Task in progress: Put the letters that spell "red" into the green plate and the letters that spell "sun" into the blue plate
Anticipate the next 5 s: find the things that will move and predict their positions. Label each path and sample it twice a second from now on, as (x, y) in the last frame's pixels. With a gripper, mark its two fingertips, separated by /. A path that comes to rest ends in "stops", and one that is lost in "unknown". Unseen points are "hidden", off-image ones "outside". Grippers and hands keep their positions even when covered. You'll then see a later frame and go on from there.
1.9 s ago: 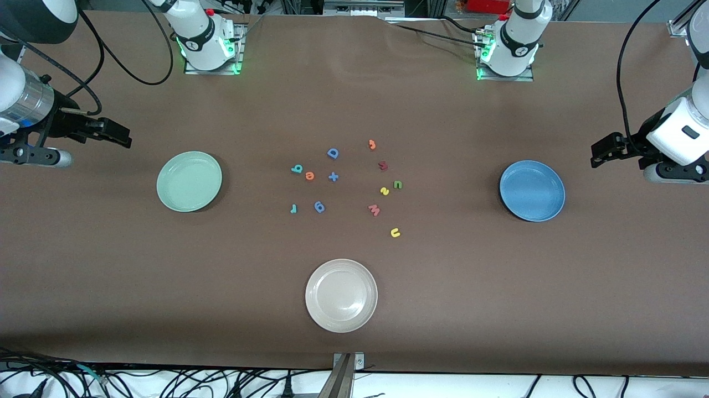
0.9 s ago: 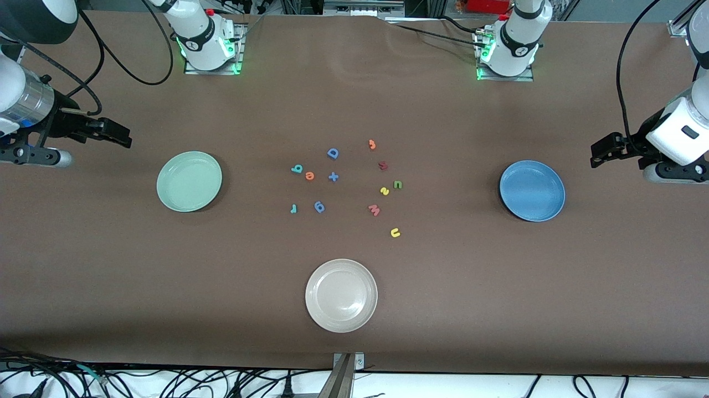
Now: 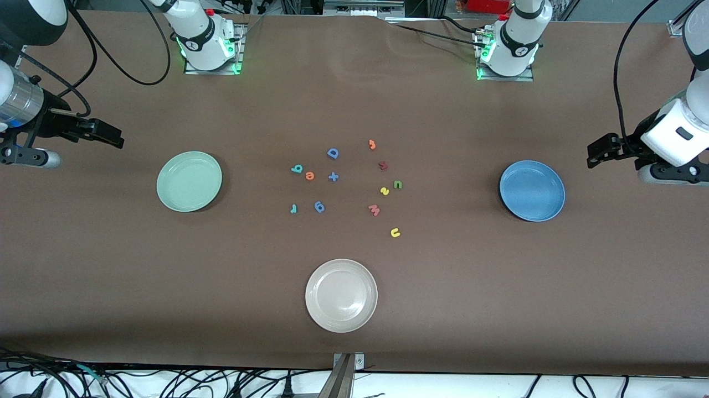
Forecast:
robot's left gripper: (590, 163)/(634, 166) (569, 168)/(610, 171) (543, 171)/(583, 173) (455, 174)/(490, 172) (413, 172)/(445, 171) (389, 184)/(418, 185) (387, 190)/(416, 191) (388, 188)/(416, 189) (386, 183)/(414, 184) (390, 184)/(407, 184) (389, 182)/(400, 181)
robot's right gripper: (80, 139)/(120, 144) (86, 141)/(125, 146) (136, 146)/(171, 159) (201, 155)/(228, 176) (250, 159)/(268, 184) (288, 157)/(298, 183) (292, 154)/(301, 177) (290, 159)/(298, 178) (292, 162)/(300, 181) stops

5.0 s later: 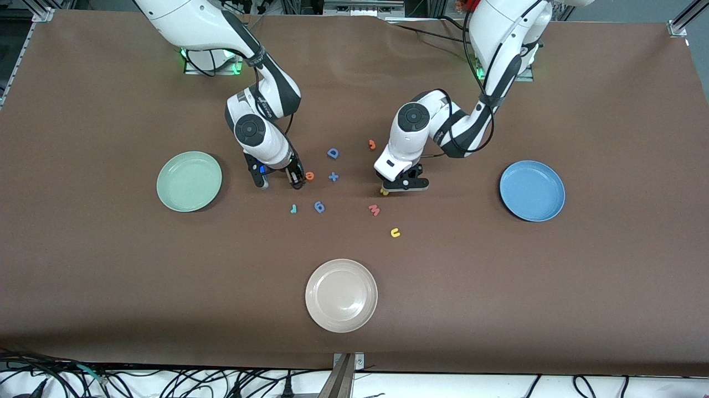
robot's left gripper: (390, 182)/(399, 181) (390, 182)/(398, 182) (390, 186)/(398, 186) (429, 202)/(437, 200) (506, 208)/(515, 208) (523, 193)/(535, 194) (513, 191)/(543, 191) (446, 178)/(476, 178) (392, 179)/(423, 183) (379, 194)/(408, 196) (371, 189)/(399, 192)
robot's right gripper: (295, 163)/(302, 179) (298, 168)/(301, 176) (297, 168)/(300, 175) (254, 160)/(259, 168) (194, 154)/(201, 160) (173, 162)/(182, 166) (166, 169)/(174, 173) (166, 170)/(174, 173) (166, 169)/(179, 174) (163, 166)/(187, 179) (197, 175)/(220, 189)

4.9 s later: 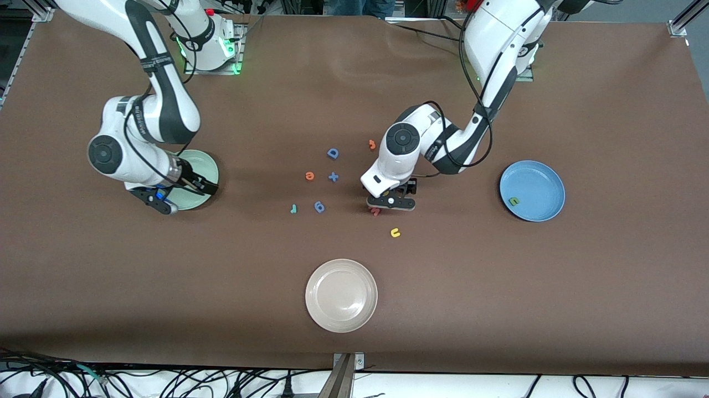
robot's left gripper: (373, 191)/(401, 194) (369, 189)/(397, 192) (373, 190)/(394, 192) (379, 192)/(388, 192) (392, 201)/(401, 201) (452, 217)/(461, 215) (509, 214)/(519, 214) (528, 205)/(539, 205) (525, 201)/(555, 201) (477, 202)/(507, 197) (427, 211)/(456, 203)
robot's right gripper: (190, 172)/(214, 187) (224, 193)/(250, 204) (261, 198)/(288, 204) (271, 204)/(298, 204) (282, 207)/(301, 206) (287, 208)/(301, 208) (288, 209)/(299, 208) (291, 209)/(296, 209) (290, 211)/(295, 210) (271, 210)/(276, 210) (224, 196)/(228, 196)

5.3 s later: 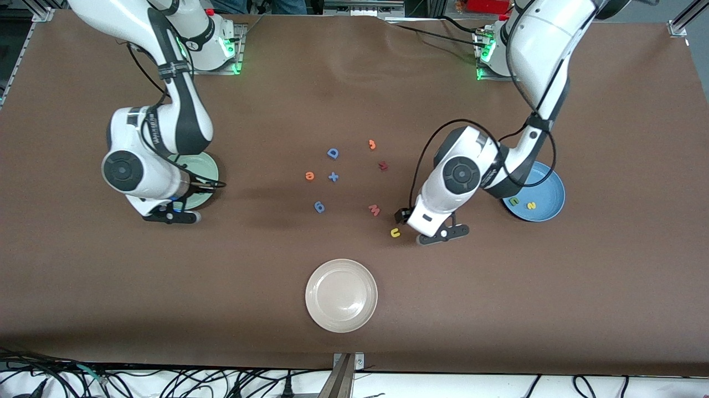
yellow letter u: (395, 232) hidden hidden hidden hidden hidden hidden hidden (530, 193) (528, 190) (526, 188)
robot's left gripper: (403, 220)/(432, 213) (391, 231)/(419, 226) (386, 234)/(414, 227) (384, 235)/(412, 228) (387, 236)/(406, 231) (392, 237)/(400, 234) (404, 248)/(412, 245) (468, 230)/(476, 228) (531, 209)/(540, 208) (525, 188)/(536, 188) (531, 193)/(562, 191)
robot's right gripper: (200, 189)/(205, 189) (180, 178)/(184, 178) (185, 171)/(189, 172) (182, 171)/(194, 171) (177, 168)/(203, 173) (211, 162)/(235, 178) (260, 163)/(277, 185) (288, 168)/(304, 189) (296, 170)/(313, 189) stops

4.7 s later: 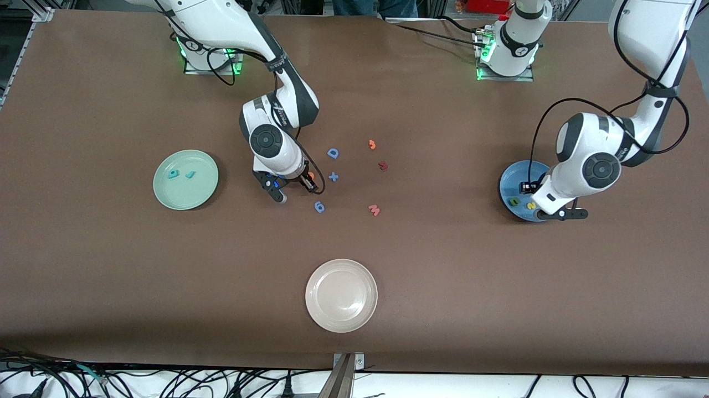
orange letter e: (309, 176) (309, 176) (309, 176) (309, 176) (295, 176) (240, 170) (203, 168) stops
robot's left gripper: (525, 190)/(543, 190) (536, 193)/(569, 192) (541, 180)/(577, 177) (573, 170)/(612, 166) (603, 162)/(646, 158) (599, 157)/(644, 155) (591, 161)/(635, 160) (594, 162)/(639, 160) stops
robot's right gripper: (300, 172)/(312, 187) (302, 172)/(314, 187) (305, 174)/(314, 185) (307, 177)/(312, 183) (294, 177)/(300, 183) (236, 171)/(244, 176) (194, 170)/(202, 173) (201, 170)/(208, 173) (196, 169)/(212, 175) (183, 169)/(209, 179) (158, 155)/(186, 165)

